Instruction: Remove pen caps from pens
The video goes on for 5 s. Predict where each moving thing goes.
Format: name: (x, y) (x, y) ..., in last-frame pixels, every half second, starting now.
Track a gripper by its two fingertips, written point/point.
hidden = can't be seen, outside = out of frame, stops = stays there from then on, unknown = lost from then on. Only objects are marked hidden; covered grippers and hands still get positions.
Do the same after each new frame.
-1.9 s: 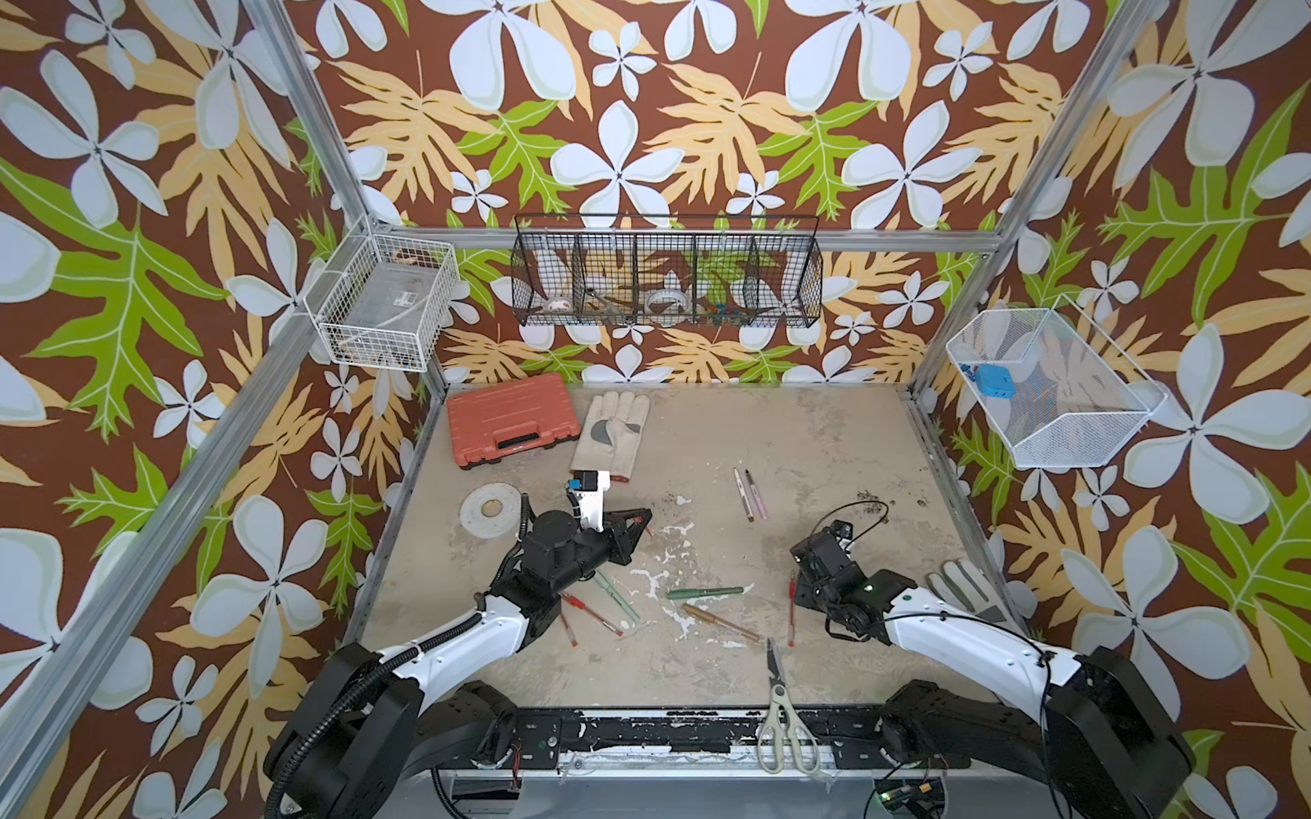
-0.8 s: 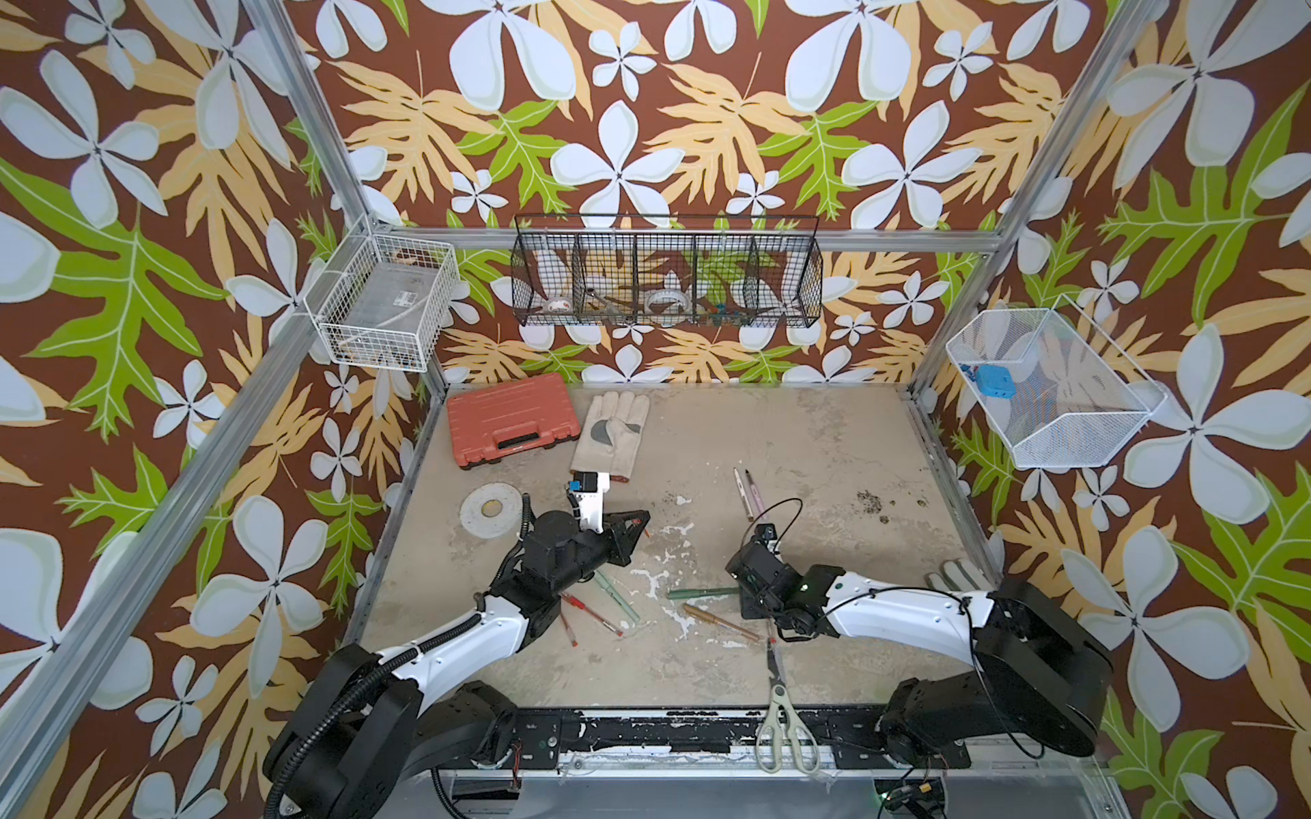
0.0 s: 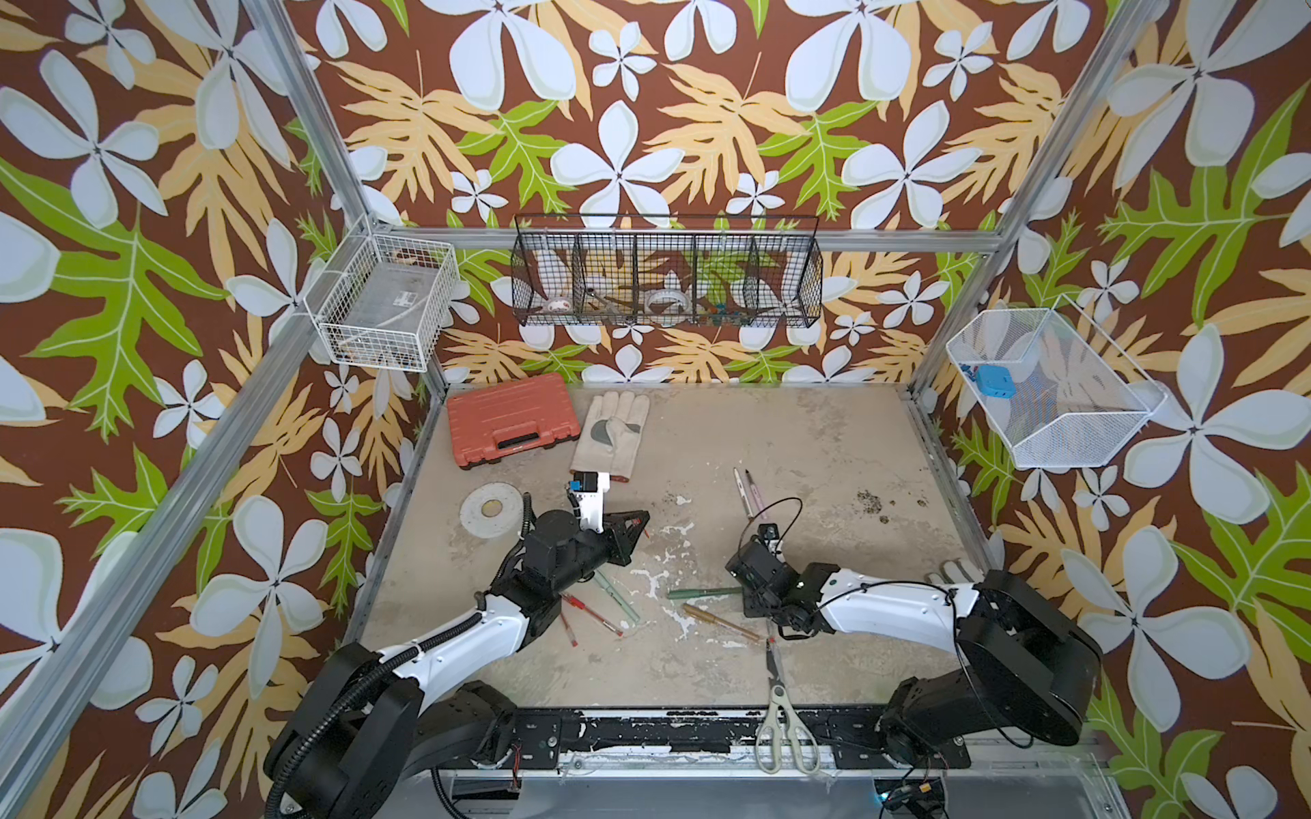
red pen: hidden (785, 543) (778, 491) (772, 493) stops
robot's left gripper: (645, 515)/(648, 515) (634, 512)/(638, 512) (625, 516)/(629, 516) (620, 515)/(623, 514) (617, 510)/(622, 510) (619, 508)/(624, 507) (612, 507)/(629, 504) (609, 516)/(629, 515) (611, 564)/(631, 562) stops
robot's right gripper: (763, 589)/(765, 589) (783, 520)/(785, 520) (774, 475)/(775, 475) (762, 471)/(763, 470) (760, 480)/(762, 480) (756, 477)/(765, 476) (767, 469)/(781, 467) (730, 528)/(744, 520) (702, 582)/(711, 571) (700, 601)/(709, 586) (695, 604)/(703, 589)

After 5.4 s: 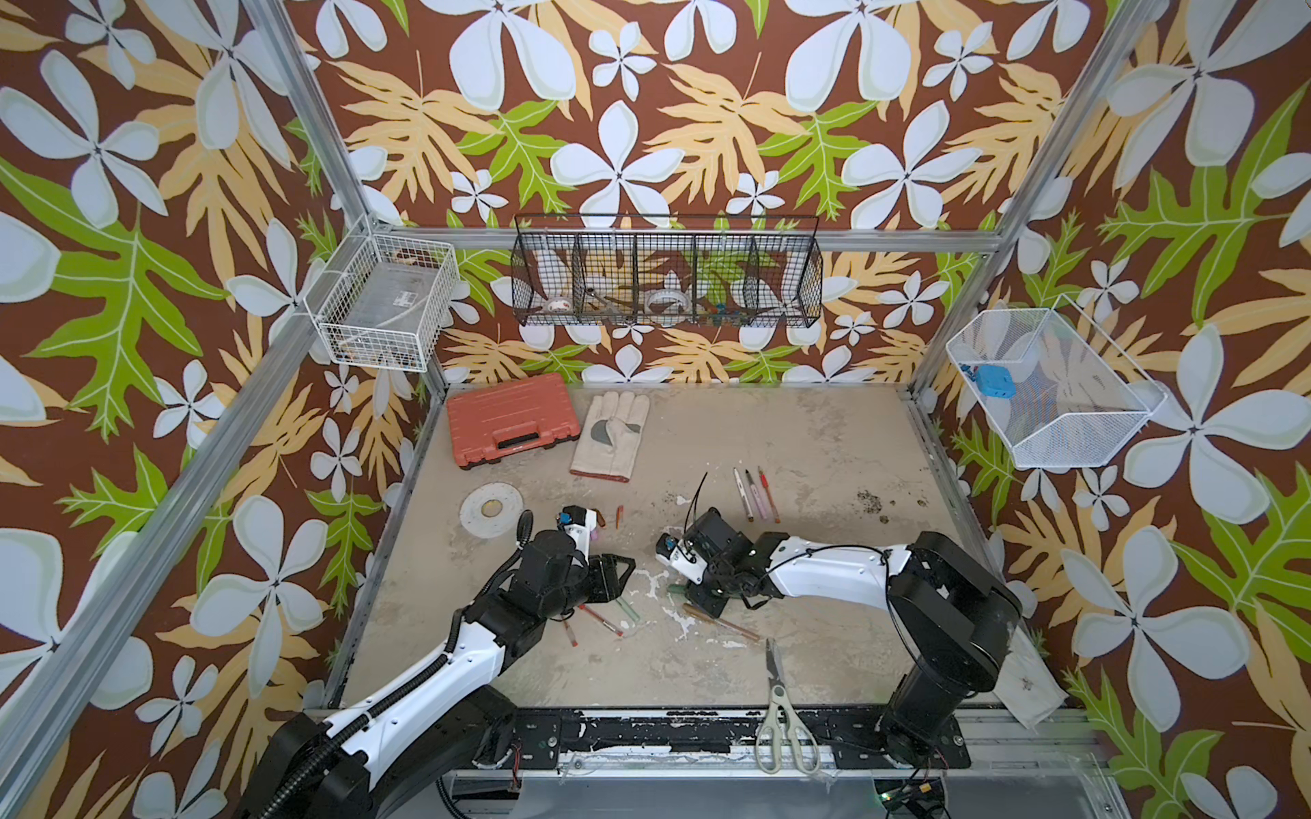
dark green pen: (707, 596) (710, 595) (709, 593) (711, 578) (711, 540) (694, 527) (682, 532) (678, 535) (676, 541) (678, 550) (682, 558)
dark green pen cap: (682, 592) (689, 582) (690, 579) (693, 564) (693, 526) (677, 510) (661, 516) (655, 516) (654, 519) (660, 527) (666, 534)
robot's left gripper: (615, 566)/(635, 564) (615, 564)/(635, 563) (617, 566)/(637, 565) (632, 571)/(653, 570) (653, 505)/(675, 507) (643, 497)/(666, 497) (672, 506)/(676, 506) (670, 505)/(674, 506) (664, 503)/(668, 505) (671, 514)/(675, 516) (680, 525)/(683, 528)
robot's right gripper: (689, 597)/(695, 587) (694, 590)/(703, 577) (709, 602)/(715, 593) (712, 594)/(713, 593) (709, 538)/(710, 537) (688, 533)/(689, 532) (680, 543)/(681, 542) (673, 552)/(683, 529) (675, 561)/(682, 536) (687, 573)/(693, 548) (678, 575)/(681, 559)

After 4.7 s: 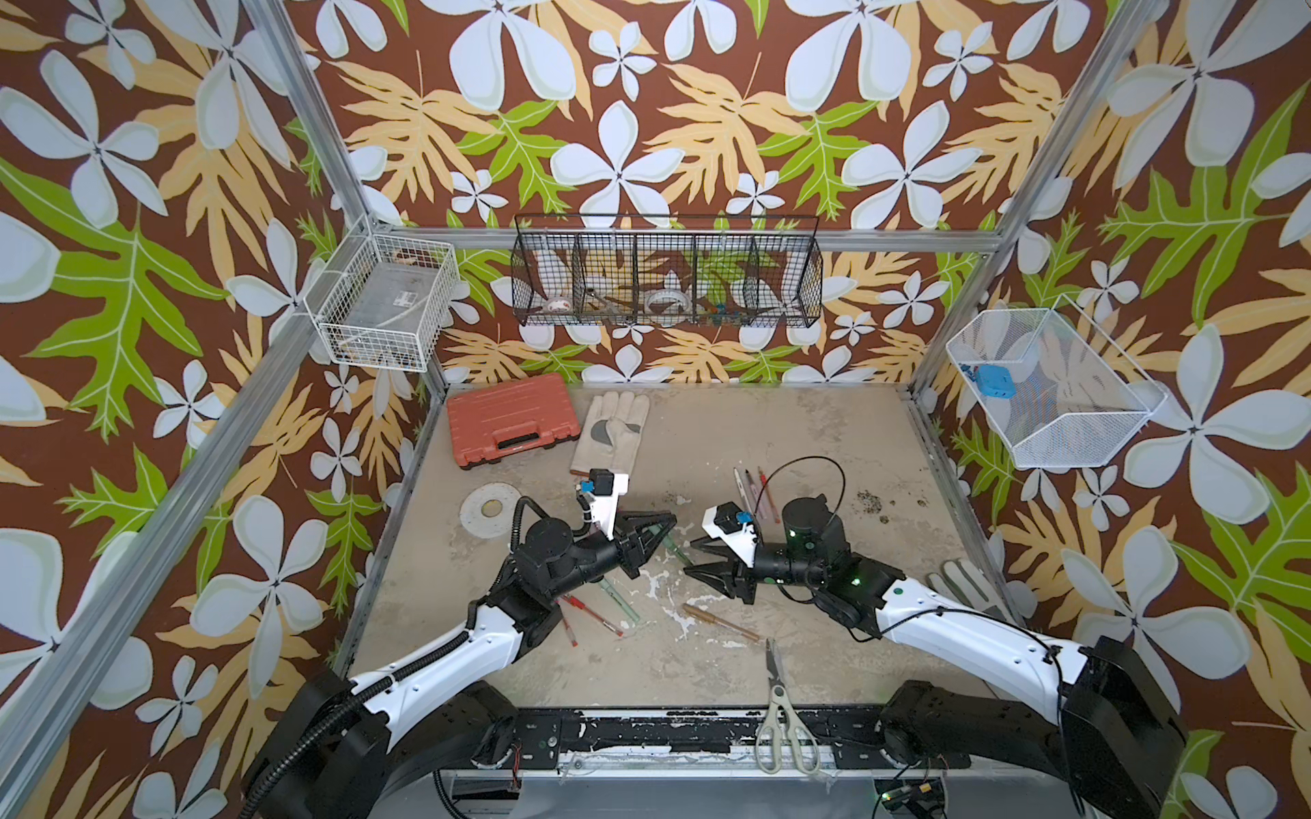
dark green pen: (678, 553) (684, 561) (684, 559) (675, 559) (665, 559) (662, 559) (656, 558) (645, 555) (644, 554) (649, 555) (656, 550)
dark green pen cap: (662, 530) (668, 536) (668, 536) (657, 537) (646, 538) (641, 538) (635, 538) (621, 538) (617, 536) (621, 532) (630, 534)
robot's left gripper: (672, 516)/(675, 519) (680, 524)/(684, 528) (678, 523)/(681, 526) (657, 516)/(662, 518) (644, 520)/(649, 522) (645, 523)/(649, 526) (635, 519)/(640, 520) (628, 522)/(633, 523) (621, 519)/(626, 520) (626, 513)/(630, 514) (632, 510)/(635, 511)
robot's right gripper: (685, 570)/(691, 548) (678, 571)/(680, 563) (677, 569)/(677, 567) (671, 560)/(672, 558) (659, 567)/(660, 565) (655, 575)/(656, 572) (651, 569)/(651, 567) (648, 571)/(648, 569) (645, 567)/(645, 565) (653, 560)/(654, 557) (659, 561)/(660, 559)

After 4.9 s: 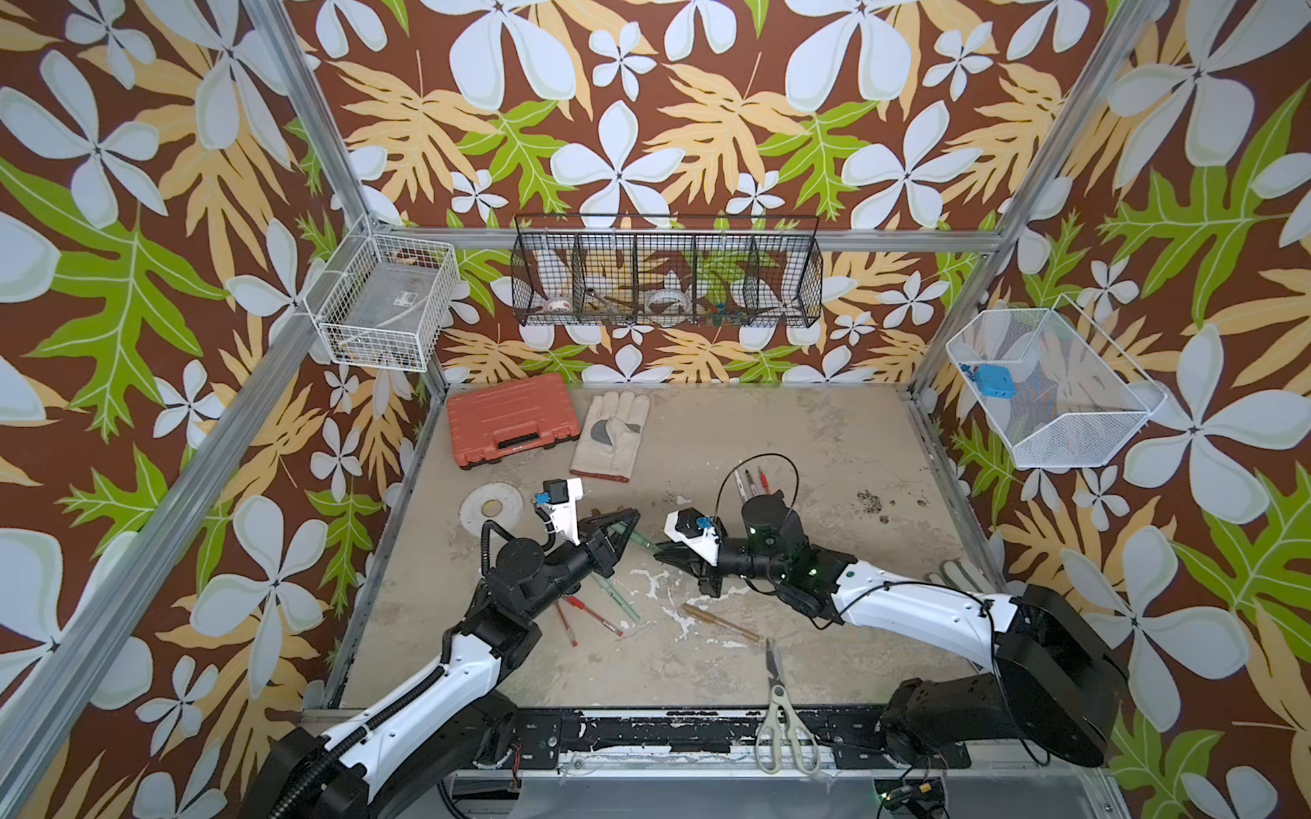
dark green pen: (655, 549) (659, 557) (663, 565) (671, 562) (676, 559) (677, 559) (678, 559) (677, 560) (676, 561) (677, 549) (680, 539)
dark green pen cap: (629, 532) (633, 539) (636, 545) (649, 542) (658, 538) (658, 536) (660, 537) (662, 539) (664, 541) (665, 528) (666, 519)
robot's left gripper: (630, 509)/(634, 510) (639, 508)/(643, 510) (625, 488)/(640, 494) (641, 507)/(656, 516) (655, 518)/(665, 524) (662, 520)/(665, 523) (665, 523)/(669, 525) (675, 529)/(679, 532) (678, 531)/(682, 534) (671, 513)/(675, 516) (673, 507)/(677, 509)

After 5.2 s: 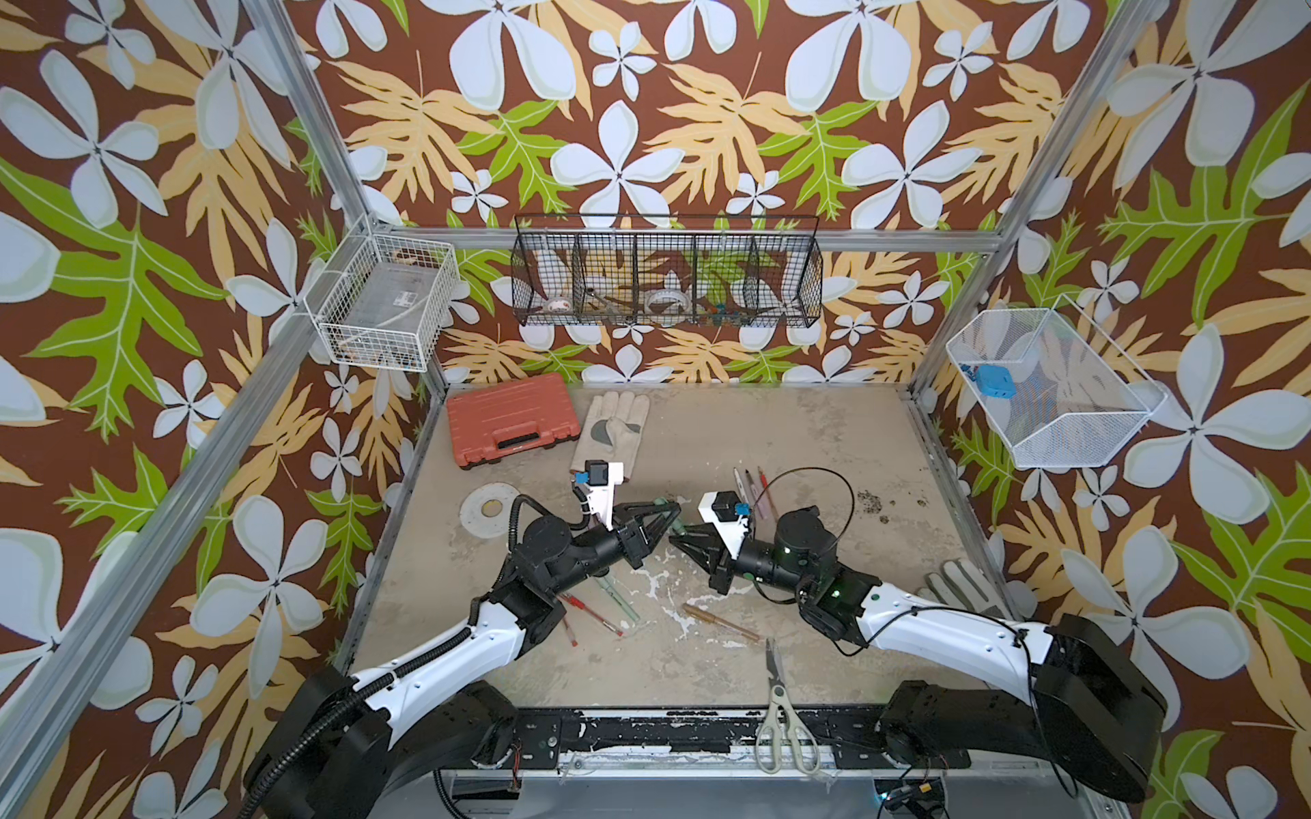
dark green pen: (682, 536) (691, 536) (696, 538) (708, 522) (722, 515) (727, 512) (727, 512) (729, 511) (757, 498) (776, 489) (789, 481)
dark green pen cap: (666, 516) (645, 483) (626, 464) (621, 467) hidden hidden hidden hidden hidden hidden hidden
robot's left gripper: (671, 500)/(674, 502) (646, 464)/(650, 465) (629, 444)/(633, 444) (621, 473)/(627, 472) (631, 497)/(637, 496) (638, 504)/(644, 503) (637, 498)/(643, 498) (630, 503)/(643, 502) (649, 503)/(668, 505) (679, 509)/(695, 518) (681, 505)/(698, 516)
robot's right gripper: (672, 540)/(674, 537) (686, 537)/(688, 535) (689, 546)/(691, 544) (705, 528)/(708, 526) (718, 523)/(721, 521) (725, 519)/(728, 518) (723, 522)/(725, 521) (722, 523)/(725, 521) (736, 514)/(739, 513) (780, 477)/(783, 477) (788, 478)/(791, 478)

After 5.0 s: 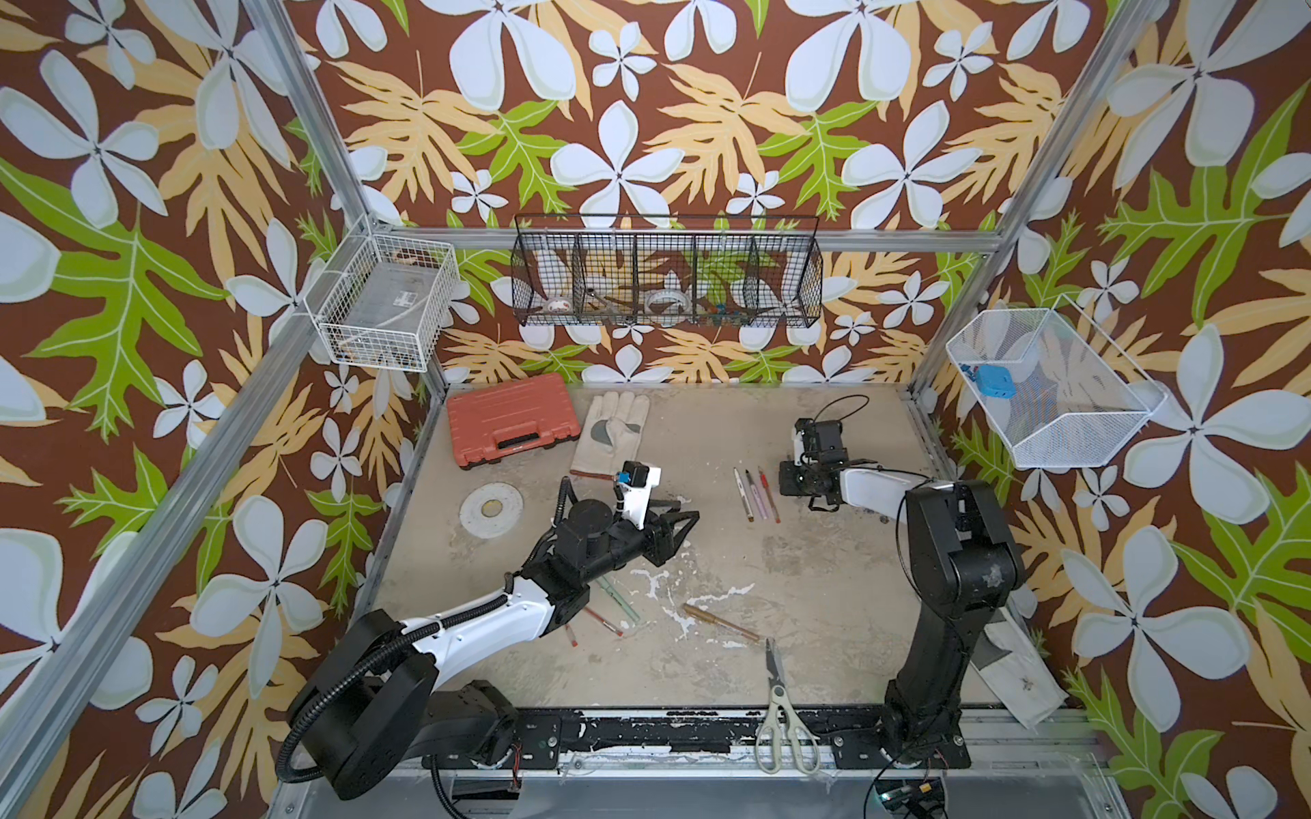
tan pen: (721, 622) (721, 622) (721, 622) (721, 622) (721, 622) (721, 622) (721, 624) (721, 623) (719, 589) (715, 535) (711, 512)
robot's left gripper: (681, 505)/(698, 516) (681, 505)/(698, 515) (677, 502)/(695, 512) (666, 502)/(685, 508) (621, 567)/(640, 567) (634, 600)/(652, 602) (641, 602)/(658, 604) (641, 601)/(658, 603) (642, 587)/(663, 588) (639, 513)/(662, 512) (655, 504)/(672, 509)
robot's right gripper: (789, 477)/(791, 477) (782, 475)/(792, 475) (785, 458)/(808, 458) (734, 484)/(756, 475) (697, 590)/(713, 575) (718, 635)/(734, 619) (723, 632)/(734, 621) (721, 632)/(727, 627) (721, 626)/(722, 625) (720, 535)/(721, 534) (703, 530)/(704, 529)

